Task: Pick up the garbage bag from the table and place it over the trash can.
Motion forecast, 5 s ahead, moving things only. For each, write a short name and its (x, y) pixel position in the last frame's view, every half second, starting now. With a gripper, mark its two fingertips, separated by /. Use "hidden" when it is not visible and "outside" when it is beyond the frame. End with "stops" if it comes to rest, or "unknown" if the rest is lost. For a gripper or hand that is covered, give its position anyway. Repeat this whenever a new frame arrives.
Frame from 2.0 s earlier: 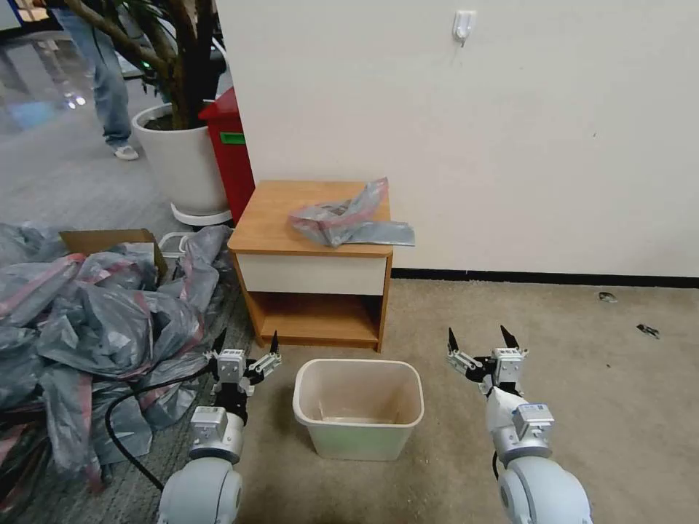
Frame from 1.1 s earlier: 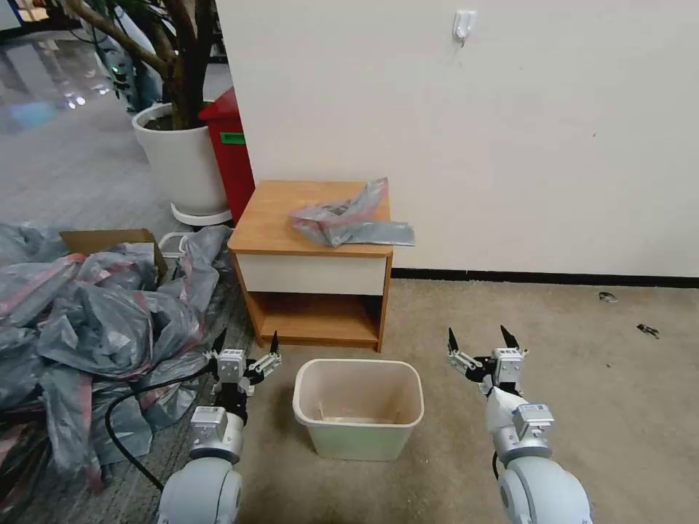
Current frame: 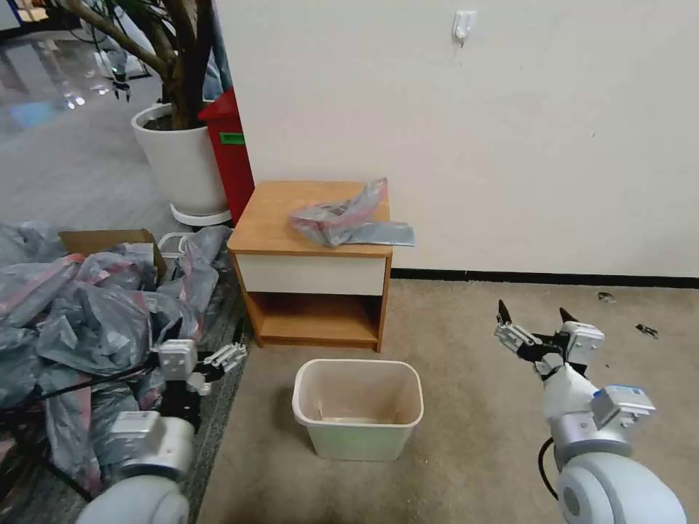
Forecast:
gray garbage bag: (347, 219) (347, 219) (347, 219) (347, 219) (347, 219) (347, 219) (347, 222) (327, 271) (319, 360) (326, 379) (334, 381)
robot's left gripper: (185, 323)/(243, 322) (154, 329)/(218, 328) (155, 332)/(217, 330) (150, 331)/(212, 329) (150, 330)/(212, 328) (148, 330)/(211, 328) (152, 329)/(214, 326) (155, 325)/(217, 322) (158, 310)/(220, 309) stops
robot's right gripper: (559, 313)/(500, 304) (536, 314)/(484, 303) (461, 274)/(451, 242) (418, 260)/(415, 227) (409, 251)/(405, 219) (406, 239)/(403, 224) (410, 226)/(410, 226) (389, 265)/(389, 265) (380, 335)/(380, 335) (398, 356)/(395, 353) (425, 367)/(407, 348)

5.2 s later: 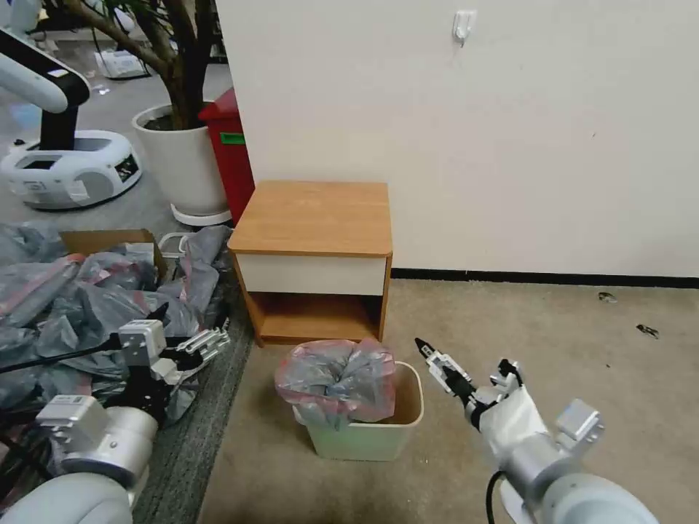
gray garbage bag: (337, 382) (337, 382) (338, 383) (339, 384) (340, 385) (339, 387) (336, 381) (328, 353) (330, 349) (331, 349) (343, 344)
cream plastic trash can: (358, 408) (358, 408) (358, 408) (358, 408) (358, 408) (360, 407) (360, 393) (357, 360) (361, 356) (365, 354) (367, 353)
robot's left gripper: (167, 308)/(227, 306) (253, 312)/(306, 328) (296, 336)/(344, 349) (289, 363)/(323, 370) (289, 379)/(309, 382) (301, 387)/(315, 389) (305, 374)/(307, 374) (297, 343)/(300, 343) (300, 338)/(303, 338) stops
robot's right gripper: (442, 369)/(417, 342) (456, 365)/(426, 335) (454, 375)/(422, 346) (457, 373)/(425, 343) (459, 369)/(427, 340) (463, 369)/(431, 340) (441, 372)/(403, 354) (390, 344)/(351, 340) (357, 335)/(327, 332) (350, 330)/(341, 330) (378, 315)/(378, 315)

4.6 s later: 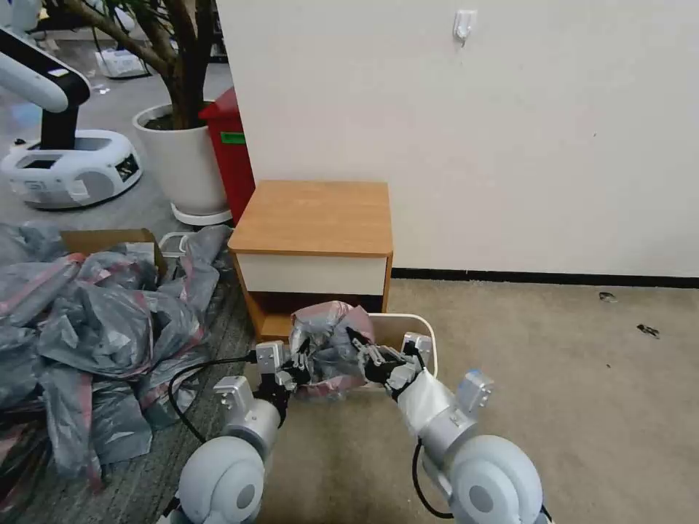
gray garbage bag: (332, 348) (346, 343) (363, 335) (369, 340) (356, 331) (338, 317) (336, 312) stops
cream plastic trash can: (366, 353) (367, 353) (369, 354) (370, 349) (355, 339) (334, 326) (330, 322) (334, 321) stops
robot's left gripper: (306, 341)/(308, 341) (305, 342)/(307, 342) (307, 344)/(309, 343) (309, 342)/(311, 341) (300, 337)/(302, 336) (279, 323)/(282, 322) (277, 321)/(279, 320) (281, 319)/(283, 318) (281, 316)/(283, 314) (279, 312)/(281, 311) (276, 313)/(278, 312)
robot's right gripper: (353, 330)/(349, 330) (390, 303)/(390, 303) (430, 284)/(429, 284) (447, 310)/(447, 310) (450, 302)/(438, 298) (449, 297)/(426, 272) (419, 290)/(401, 270) (420, 283)/(415, 278) (426, 294)/(426, 294) (422, 314)/(422, 314) (440, 300)/(435, 292)

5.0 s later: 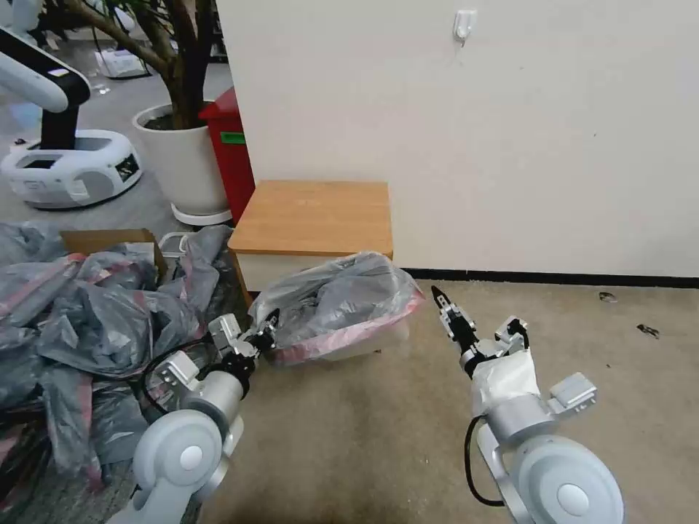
gray garbage bag: (339, 309) (340, 309) (343, 310) (347, 311) (349, 312) (345, 309) (343, 310) (342, 314) (348, 315) (343, 313) (339, 327)
robot's left gripper: (276, 313)/(278, 312) (280, 313)/(282, 312) (284, 313)/(286, 312) (288, 314)/(290, 313) (289, 315)/(291, 313) (289, 312)/(290, 311) (292, 312)/(294, 311) (288, 309)/(289, 308) (286, 313)/(288, 312) (281, 314)/(283, 313) (273, 317)/(275, 316)
robot's right gripper: (440, 300)/(435, 292) (430, 303)/(422, 274) (425, 296)/(416, 269) (422, 286)/(418, 277) (427, 289)/(427, 288) (415, 288)/(415, 288) (415, 294)/(415, 294) (416, 303)/(410, 304) (435, 303)/(420, 292) (441, 316)/(427, 296) (476, 270)/(446, 264)

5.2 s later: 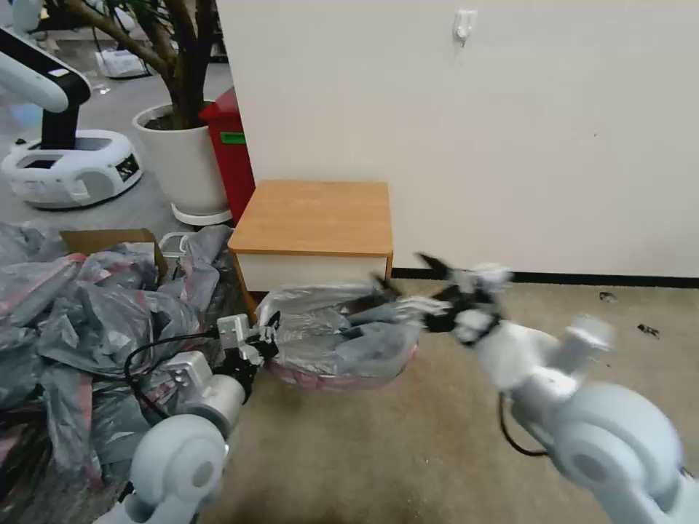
gray garbage bag: (339, 335) (342, 350) (348, 348) (355, 347) (359, 345) (360, 344) (362, 343) (356, 349) (375, 396) (396, 431) (398, 433)
cream plastic trash can: (336, 335) (342, 350) (348, 348) (355, 347) (359, 346) (360, 345) (362, 344) (356, 349) (372, 396) (394, 432) (395, 435)
robot's left gripper: (276, 315)/(278, 314) (287, 317)/(289, 318) (290, 313)/(293, 313) (298, 309)/(300, 309) (305, 303)/(308, 304) (314, 305)/(317, 306) (303, 306)/(306, 306) (300, 328)/(302, 328) (314, 387)/(316, 386) (331, 415)/(338, 414) (307, 412)/(337, 407)
robot's right gripper: (422, 256)/(378, 274) (320, 313)/(307, 333) (315, 328)/(315, 329) (316, 327)/(316, 327) (316, 316)/(316, 316) (321, 317)/(321, 317) (316, 327)/(316, 328) (323, 333)/(323, 333) (415, 303)/(410, 305) (482, 315)/(447, 320) (492, 315)/(440, 322)

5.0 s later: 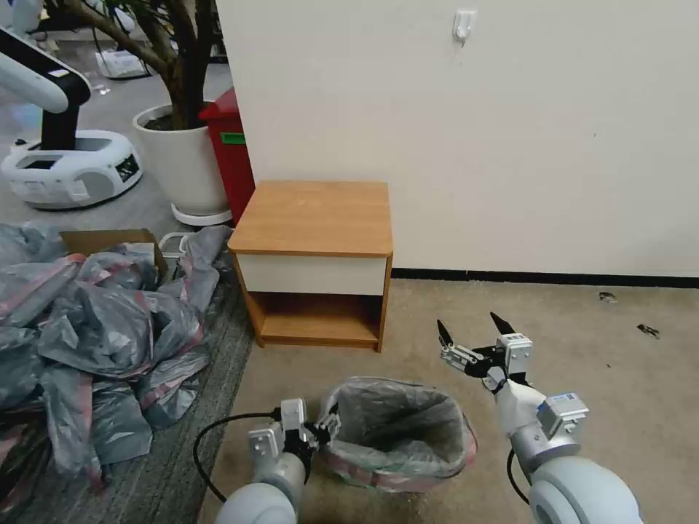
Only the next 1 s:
robot's left gripper: (307, 412)/(337, 407) (292, 387)/(338, 384) (201, 322)/(257, 336)
robot's right gripper: (492, 315)/(440, 322) (497, 320)/(444, 325) (556, 341)/(498, 334)

